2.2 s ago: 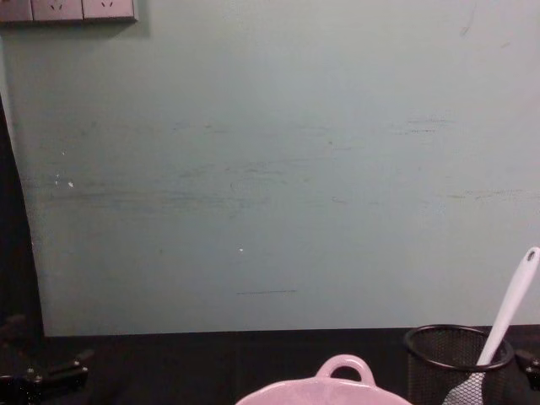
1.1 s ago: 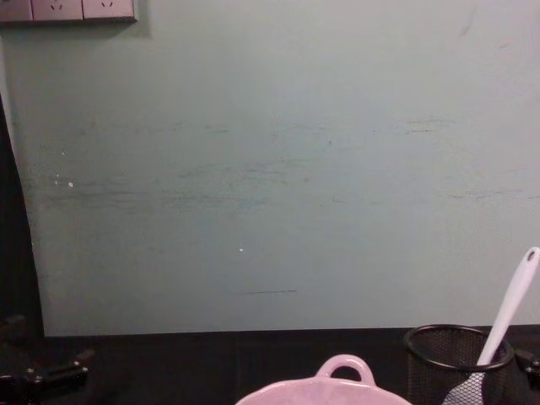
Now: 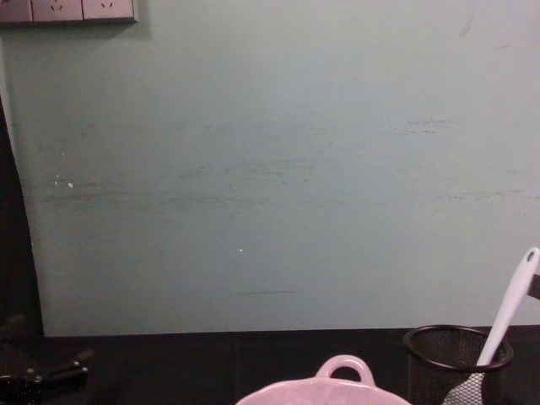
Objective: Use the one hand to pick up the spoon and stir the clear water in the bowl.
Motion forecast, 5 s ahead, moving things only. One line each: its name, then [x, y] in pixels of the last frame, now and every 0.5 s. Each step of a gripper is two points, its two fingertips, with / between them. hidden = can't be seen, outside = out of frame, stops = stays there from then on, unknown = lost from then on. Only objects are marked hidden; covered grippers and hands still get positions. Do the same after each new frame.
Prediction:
white silicone spatula: [489, 353] [489, 353] [489, 353] [488, 347] [482, 320] [462, 221] [457, 194] [397, 217] [323, 248] [307, 291] [292, 335]
robot's right gripper: [537, 285]/outside [486, 258]/[531, 289] [487, 252]/[520, 277] [500, 254]/[513, 263] [485, 219]/[492, 221] [442, 104]/[450, 104] [437, 83]/[444, 83] [437, 85]/[444, 85] [299, 135]/[307, 134] [267, 238]/[275, 236] [232, 246]/[240, 244]

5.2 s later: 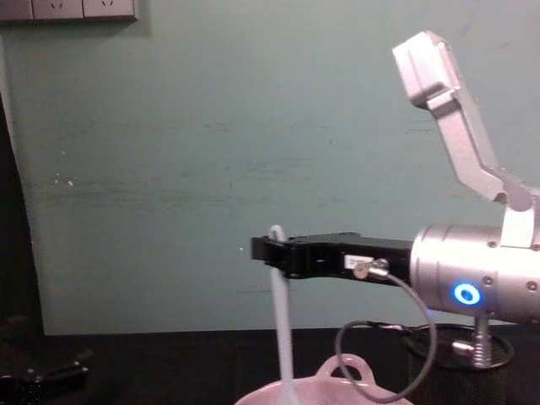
white silicone spatula: [285, 352] [356, 349] [296, 368] [295, 356] [343, 345] [330, 363] [264, 362] [291, 359] [342, 357] [297, 365] [269, 358]
robot's right gripper: [261, 246]/[269, 244] [330, 239]/[337, 238] [261, 247]/[269, 244] [235, 248]/[243, 246] [321, 232]/[329, 231] [307, 246]/[315, 244] [213, 246]/[222, 244] [270, 236]/[277, 234] [344, 235]/[351, 233] [250, 255]/[258, 252] [213, 241]/[221, 239]

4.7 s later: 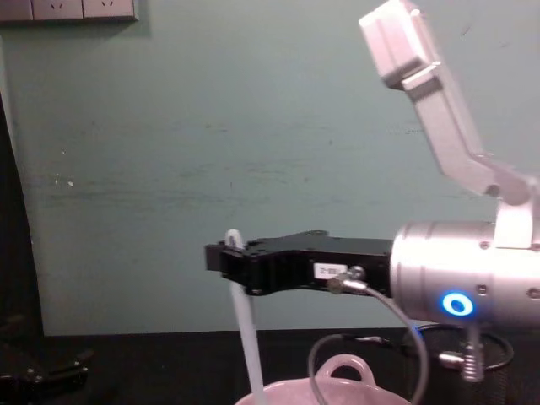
white silicone spatula: [254, 371] [278, 349] [286, 362] [293, 374] [282, 374] [258, 358] [296, 353] [334, 347] [334, 342] [333, 338] [331, 339]
robot's right gripper: [212, 255]/[220, 252] [244, 237]/[251, 235] [338, 230]/[345, 228] [308, 243]/[315, 240] [215, 263]/[223, 259] [217, 244]/[225, 241] [285, 231]/[292, 229] [292, 236]/[300, 233] [205, 251]/[213, 248] [228, 233]/[235, 230] [306, 230]/[313, 227]

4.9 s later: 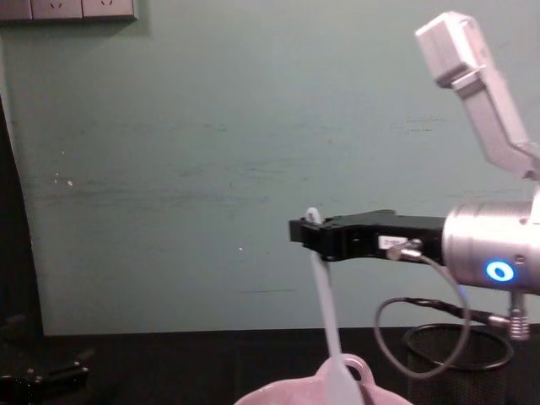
white silicone spatula: [332, 334] [323, 359] [260, 367] [301, 347] [334, 352] [312, 348] [283, 311] [330, 255] [428, 186] [439, 234] [451, 282]
robot's right gripper: [297, 228]/[304, 226] [284, 247]/[291, 244] [216, 252]/[224, 248] [267, 240]/[274, 237] [314, 239]/[322, 237] [235, 259]/[244, 255] [205, 234]/[214, 230] [282, 73]/[291, 71] [393, 84]/[401, 81] [431, 162]/[439, 159] [436, 194]/[443, 194]

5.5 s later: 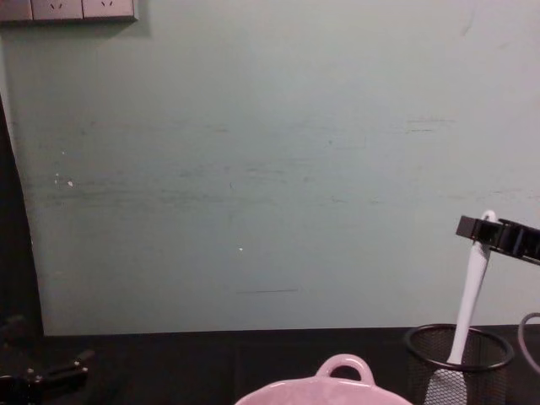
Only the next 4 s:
white silicone spatula: [462, 331] [472, 347] [486, 355] stops
robot's right gripper: [464, 225]/[471, 227] [470, 253]/[490, 260] [475, 277]/[525, 285] [489, 287]/outside outside outside outside outside outside

